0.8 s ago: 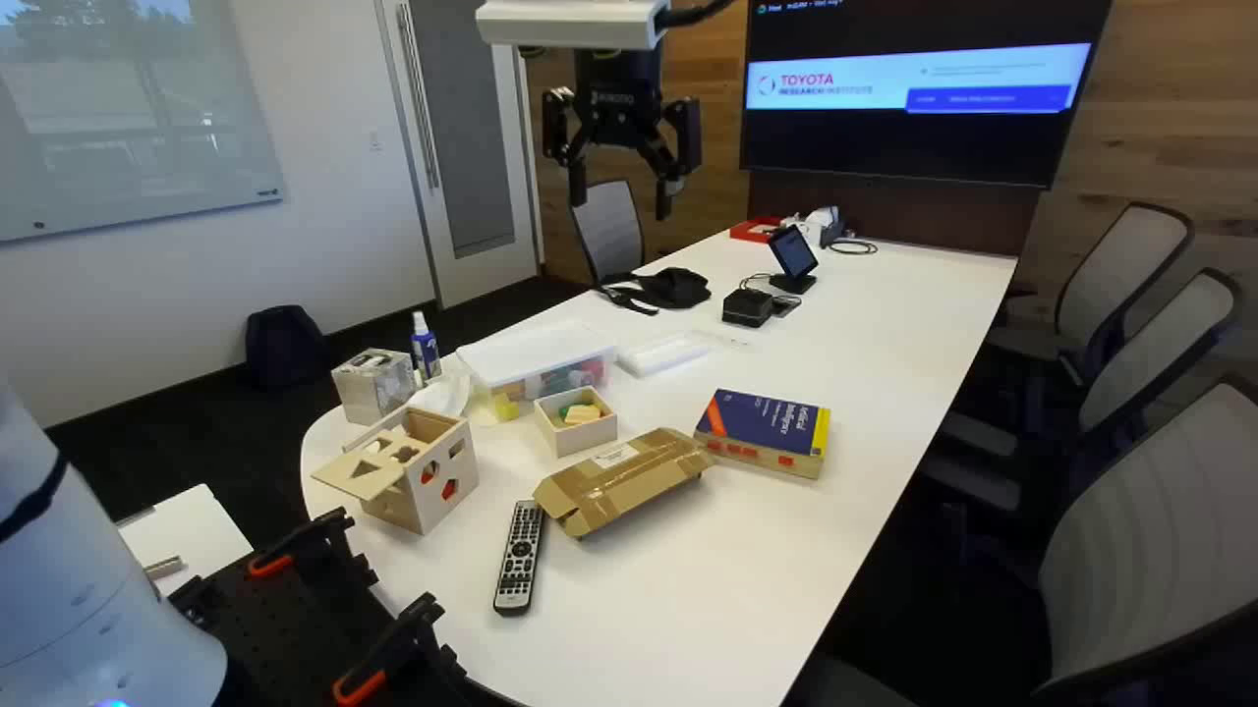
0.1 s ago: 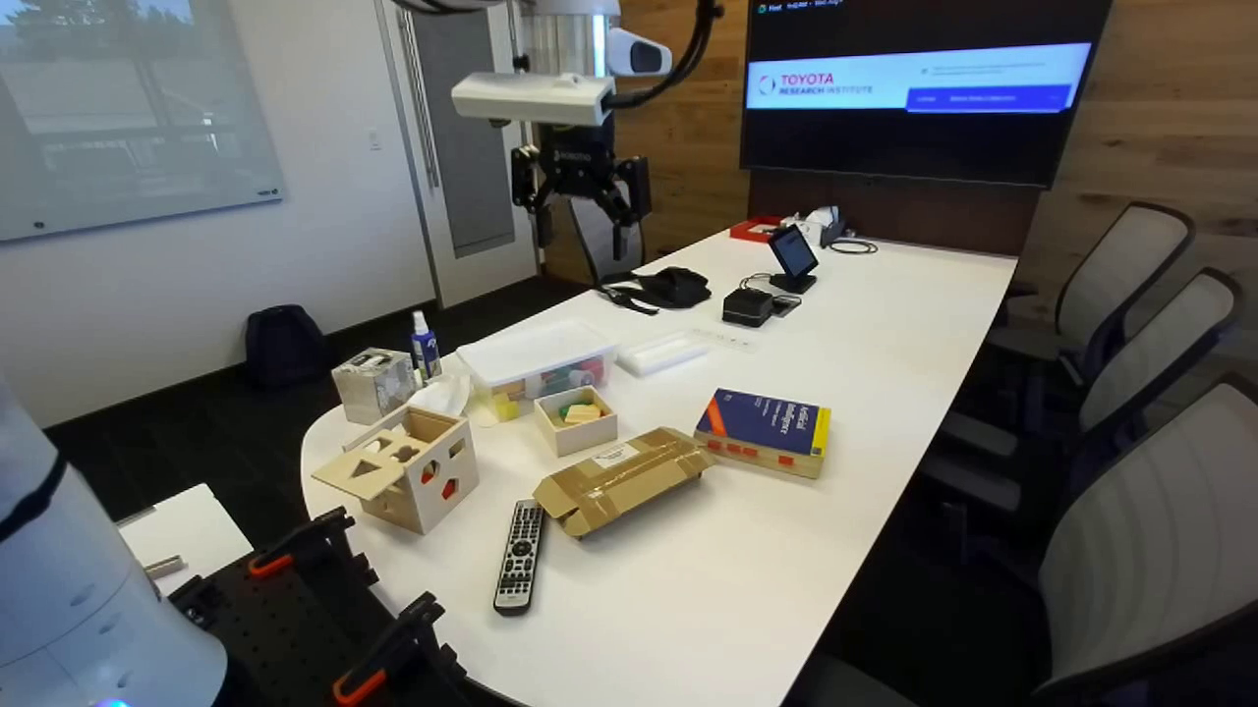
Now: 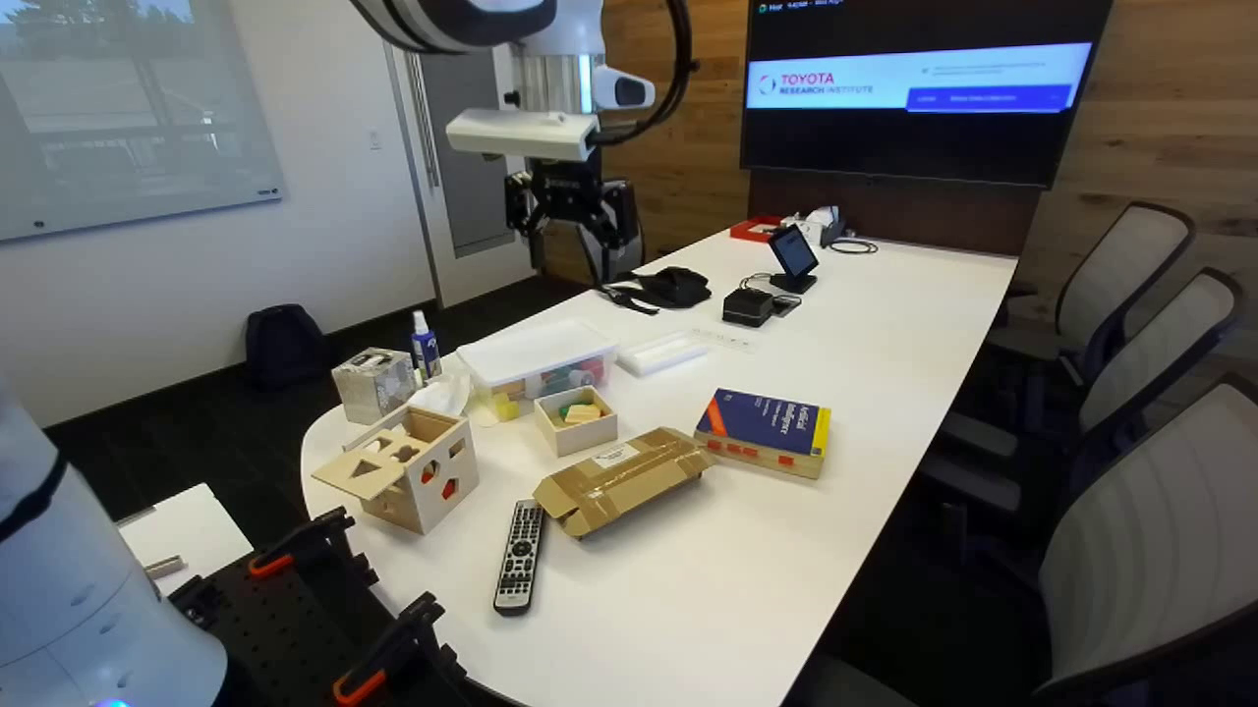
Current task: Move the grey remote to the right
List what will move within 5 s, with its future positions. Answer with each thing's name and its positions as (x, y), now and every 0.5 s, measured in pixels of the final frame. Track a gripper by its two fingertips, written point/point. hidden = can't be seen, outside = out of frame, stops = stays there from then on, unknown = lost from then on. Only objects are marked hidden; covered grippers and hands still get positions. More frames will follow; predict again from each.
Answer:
gripper: (609, 277)/(544, 266) (586, 354)/(529, 339) (555, 415)/(506, 391) (533, 466)/(493, 436) (516, 498)/(498, 481) (507, 508)/(507, 508) (505, 523)/(505, 522) (504, 535)/(504, 535) (513, 540)/(513, 539) (517, 543)/(517, 543) (523, 544)/(523, 543)

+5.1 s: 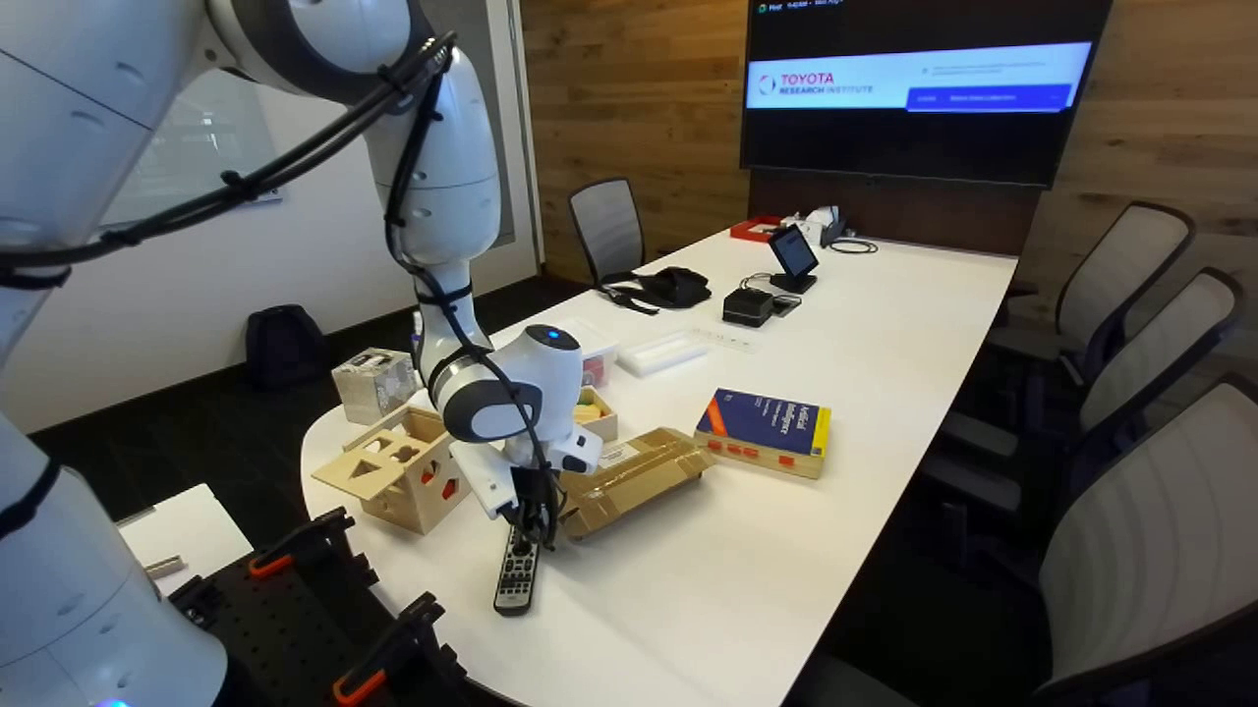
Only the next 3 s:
gripper: (524, 545)/(524, 545) (526, 547)/(525, 546) (526, 547)/(526, 546) (526, 547)/(526, 546) (538, 551)/(538, 551) (565, 525)/(562, 521) (594, 481)/(568, 461)

